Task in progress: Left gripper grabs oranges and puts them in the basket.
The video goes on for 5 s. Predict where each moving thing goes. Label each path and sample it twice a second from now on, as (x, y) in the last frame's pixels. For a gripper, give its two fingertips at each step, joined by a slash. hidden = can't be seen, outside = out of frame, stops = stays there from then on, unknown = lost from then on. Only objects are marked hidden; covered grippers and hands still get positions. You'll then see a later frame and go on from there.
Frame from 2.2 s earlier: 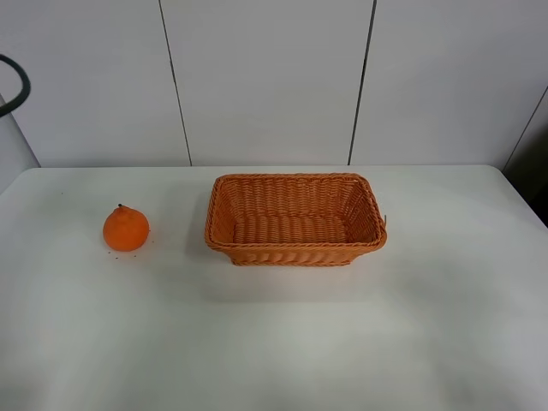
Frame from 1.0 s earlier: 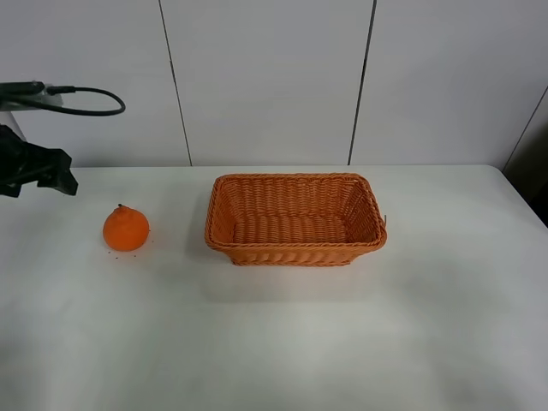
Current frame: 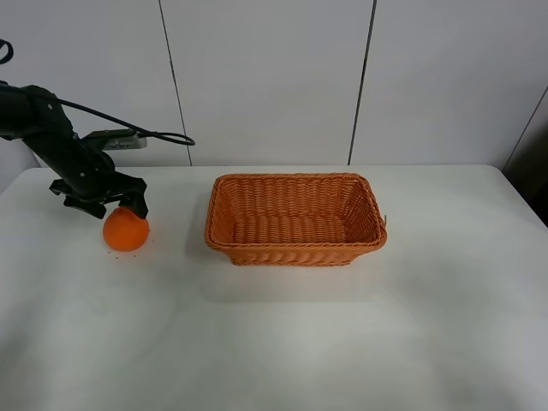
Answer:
orange: (126, 229) (126, 230) (126, 231) (120, 219) (106, 190) (149, 183) (199, 169) (240, 169) (261, 182) (287, 202) (292, 197)
black robot gripper: (100, 218)/(144, 218) (110, 225)/(144, 216) (120, 233)/(144, 215) (119, 223)/(136, 199) (102, 192)/(118, 162) (145, 183)/(162, 157) (195, 170)/(216, 144) (237, 171)/(258, 143) (258, 183)/(281, 156) (284, 203)/(307, 180) (289, 195)/(311, 177)

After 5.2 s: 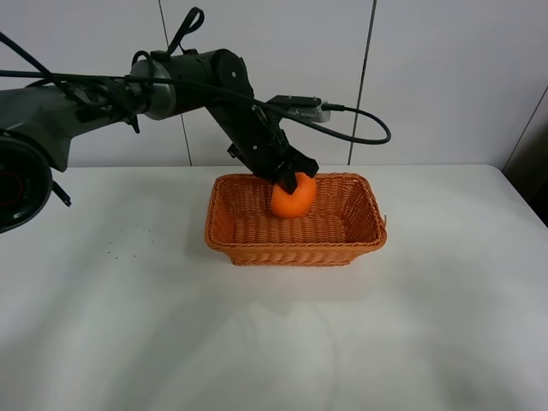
orange: (294, 194) (293, 197) (292, 200) (291, 203) (289, 205) (288, 208) (287, 211) (286, 213) (285, 216) (284, 219) (283, 221)

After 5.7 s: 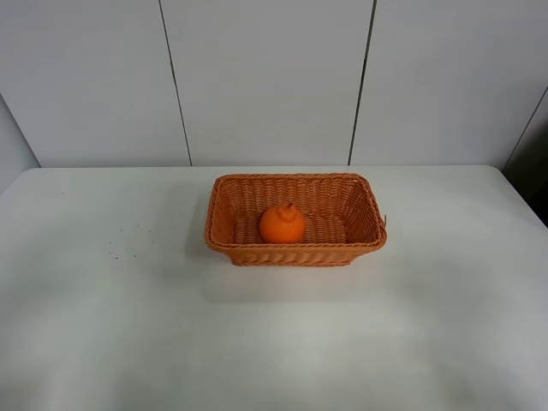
orange: (282, 225) (273, 225) (264, 226) (254, 226) (245, 226) (236, 226) (227, 226) (218, 227) (209, 227) (200, 227) (191, 227)

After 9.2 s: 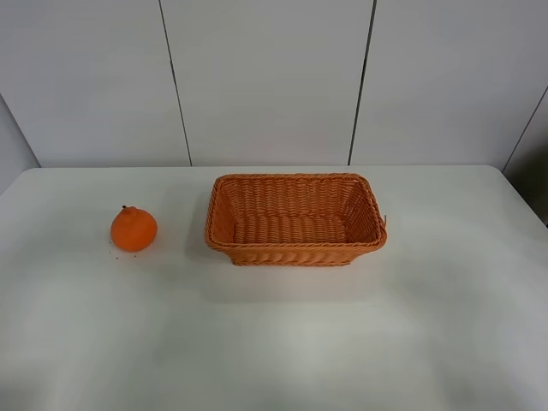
orange: (134, 229) (134, 229) (134, 229) (133, 229) (132, 229) (130, 231) (125, 215) (116, 183) (156, 172) (208, 166) (266, 182)
black robot gripper: outside (42, 220)/(94, 225) (62, 218)/(112, 223) (95, 220)/(138, 226) (114, 223)/(154, 231) (123, 232)/(151, 229) (125, 218)/(142, 200) (114, 183)/(128, 159) (154, 172)/(167, 149) (206, 166)/(220, 147) (264, 181)/(281, 166)

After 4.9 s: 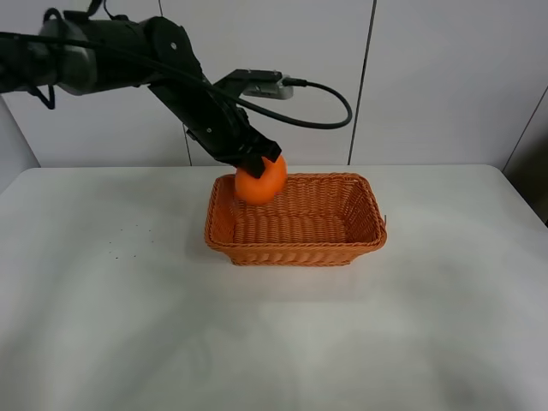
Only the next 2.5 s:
orange: (260, 177) (284, 196) (286, 212) (286, 212) (286, 219) (289, 227)
black robot gripper: (258, 177)/(275, 161) (283, 195)/(302, 182) (285, 211)/(304, 199) (287, 211)/(305, 201) (292, 219)/(303, 204) (294, 218)/(302, 203)

